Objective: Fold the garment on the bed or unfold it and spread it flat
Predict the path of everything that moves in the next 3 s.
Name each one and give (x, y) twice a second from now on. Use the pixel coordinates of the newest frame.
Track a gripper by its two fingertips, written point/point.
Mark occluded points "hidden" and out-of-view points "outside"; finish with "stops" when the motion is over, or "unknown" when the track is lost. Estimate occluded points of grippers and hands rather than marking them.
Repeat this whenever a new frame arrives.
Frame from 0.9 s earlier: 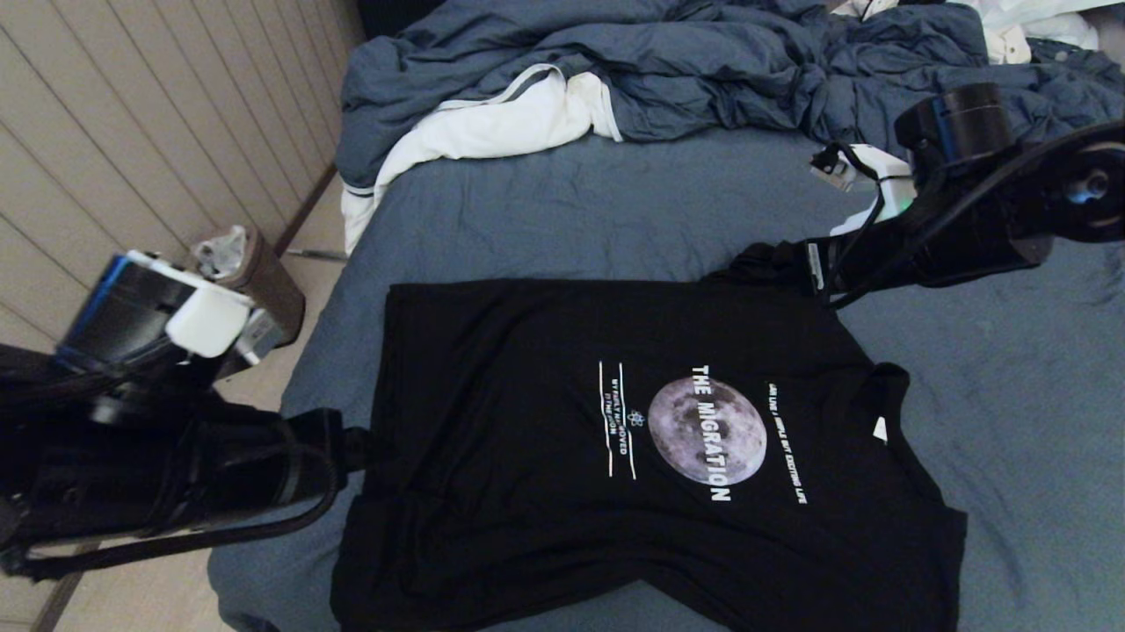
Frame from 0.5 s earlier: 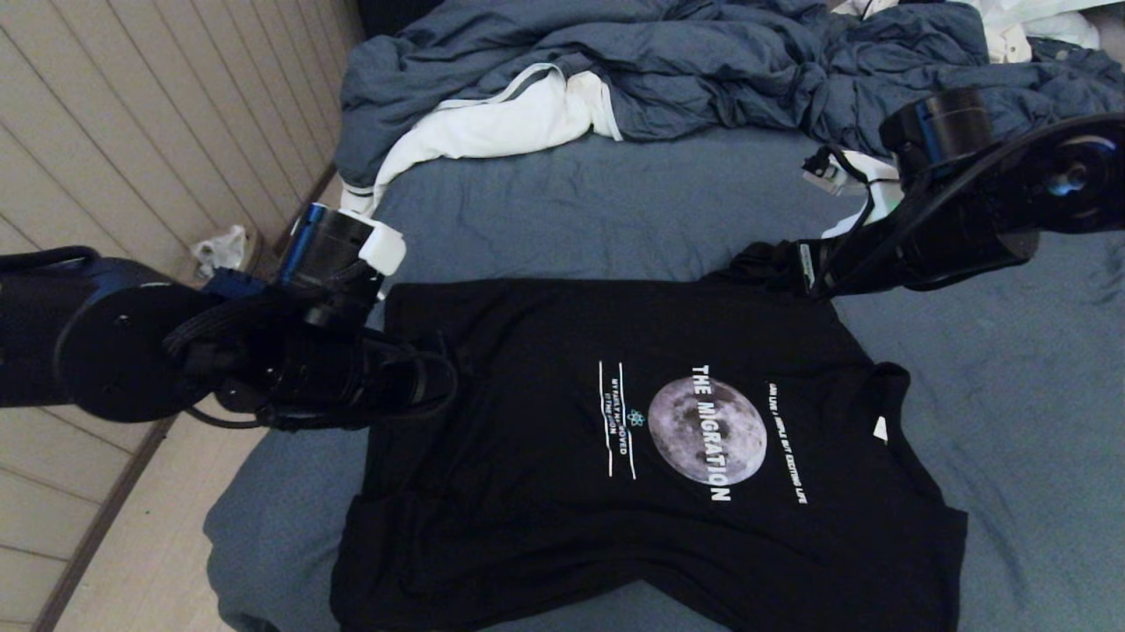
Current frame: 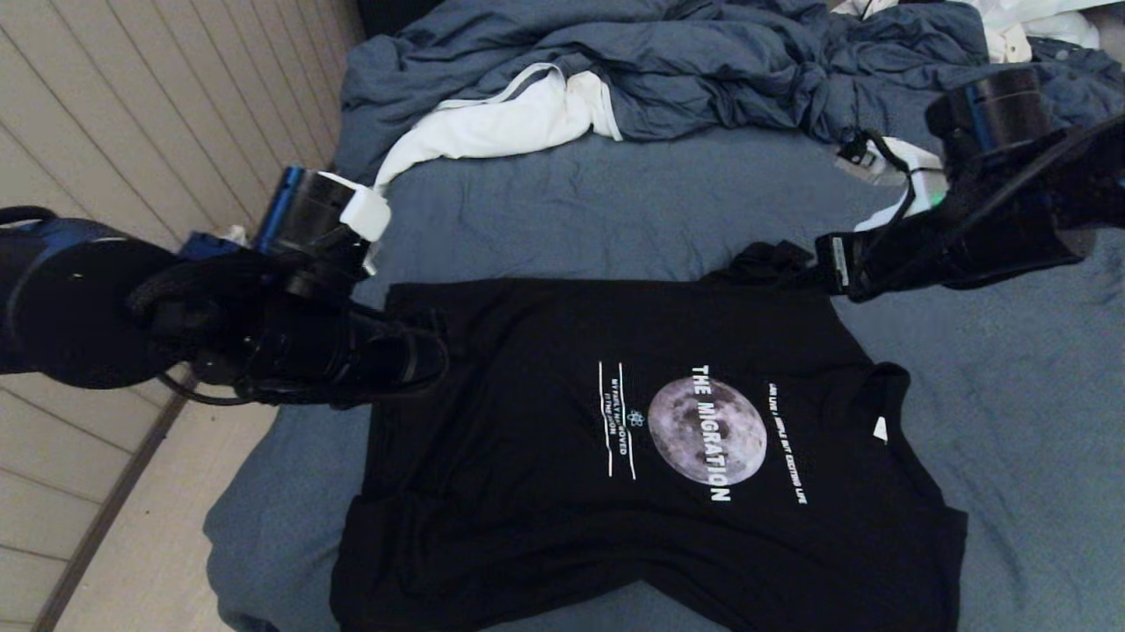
robot's left gripper: (403, 382)/(481, 357) (290, 384)/(294, 382) (34, 495)/(37, 494) outside outside outside outside
robot's right gripper: (792, 291)/(794, 291) (861, 334)/(863, 334) (1037, 423)/(1040, 423) outside outside outside outside

